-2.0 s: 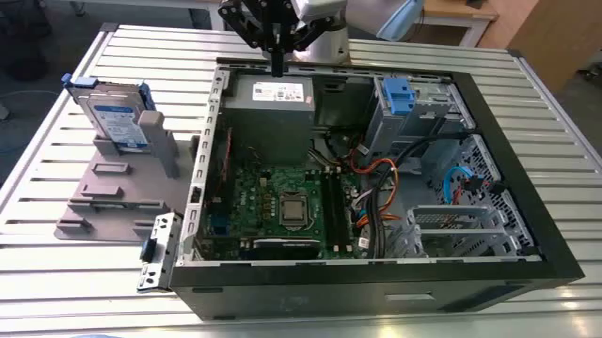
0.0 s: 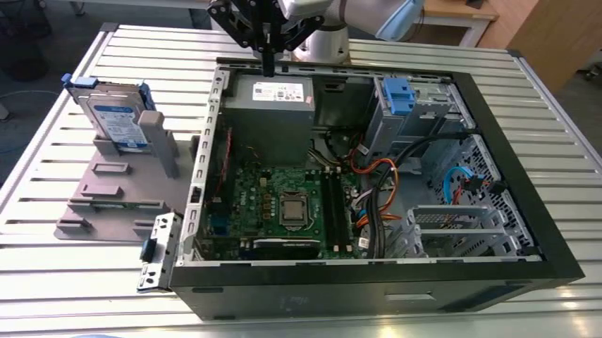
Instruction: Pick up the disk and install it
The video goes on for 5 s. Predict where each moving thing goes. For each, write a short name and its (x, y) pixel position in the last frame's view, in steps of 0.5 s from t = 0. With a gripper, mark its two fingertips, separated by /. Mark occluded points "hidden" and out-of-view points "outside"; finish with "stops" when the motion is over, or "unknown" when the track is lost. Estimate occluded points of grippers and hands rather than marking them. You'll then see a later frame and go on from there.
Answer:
gripper: (271, 73)/(271, 73) (270, 73)/(269, 73) (267, 72)/(267, 72) (266, 72)/(265, 72) (265, 72)/(264, 72) (263, 72)/(262, 72) (262, 72)/(261, 72) (261, 72)/(261, 72) (260, 72)/(259, 72) (259, 72)/(259, 72) (249, 72)/(249, 72)

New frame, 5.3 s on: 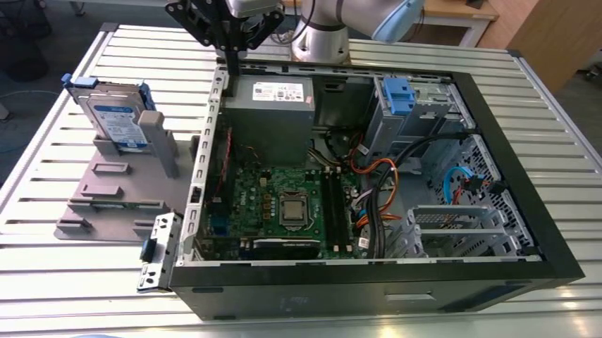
gripper: (243, 72)/(242, 72) (237, 71)/(236, 71) (236, 71)/(236, 71) (235, 71)/(234, 71) (234, 71)/(233, 71) (233, 71)/(232, 71) (231, 71)/(231, 71) (230, 71)/(229, 71) stops

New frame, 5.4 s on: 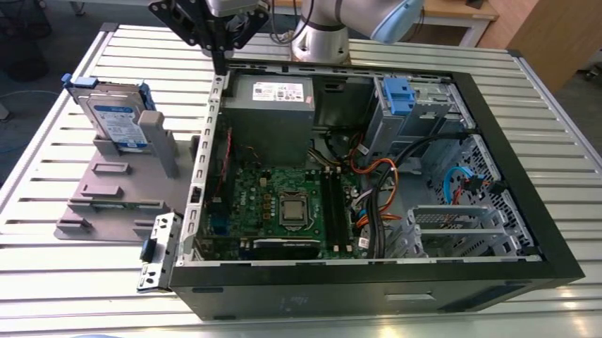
gripper: (225, 71)/(224, 71) (223, 71)/(223, 71) (222, 71)/(222, 71) (221, 71)/(221, 71) (220, 71)/(220, 71) (219, 71)/(219, 71) (218, 71)/(218, 71) (217, 71)/(217, 71) (216, 71)/(216, 71) (212, 71)/(211, 71) (199, 70)/(198, 70)

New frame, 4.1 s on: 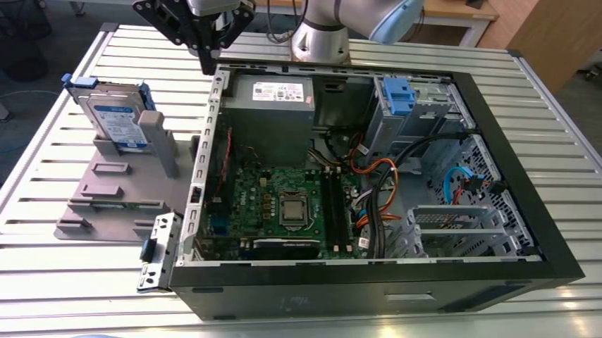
gripper: (214, 71)/(214, 71) (212, 71)/(211, 71) (199, 70)/(198, 70) (198, 70)/(197, 70) (186, 70)/(185, 70) (172, 70)/(172, 70) (171, 70)/(171, 70) (170, 70)/(170, 70) (165, 71)/(165, 71) (160, 71)/(160, 71) (158, 71)/(158, 71)

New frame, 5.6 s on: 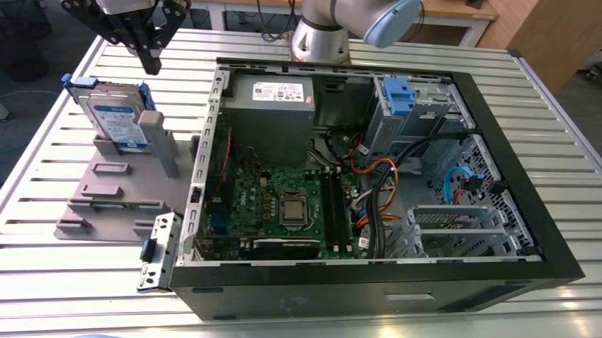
gripper: (157, 71)/(157, 71) (155, 71)/(154, 71) (153, 71)/(152, 71) (150, 71)/(150, 71) (148, 71)/(147, 71) (145, 71)/(145, 71) (143, 71)/(143, 71) (141, 71)/(141, 71) stops

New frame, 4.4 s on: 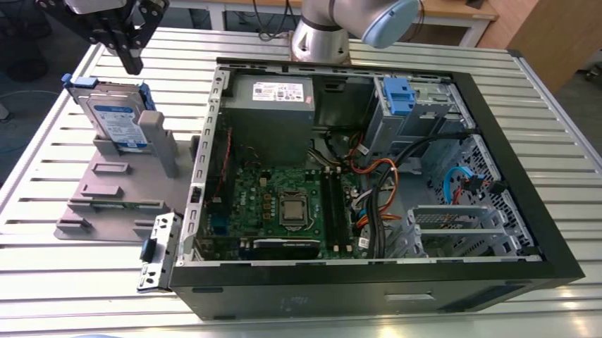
gripper: (139, 71)/(138, 71) (137, 71)/(137, 71) (136, 71)/(135, 71) (134, 71)/(134, 71) (133, 71)/(133, 71) (132, 71)/(132, 71) (131, 71)/(131, 71) (130, 71)/(130, 71) (129, 71)/(129, 71) (128, 71)/(127, 71) (116, 73)/(115, 73)

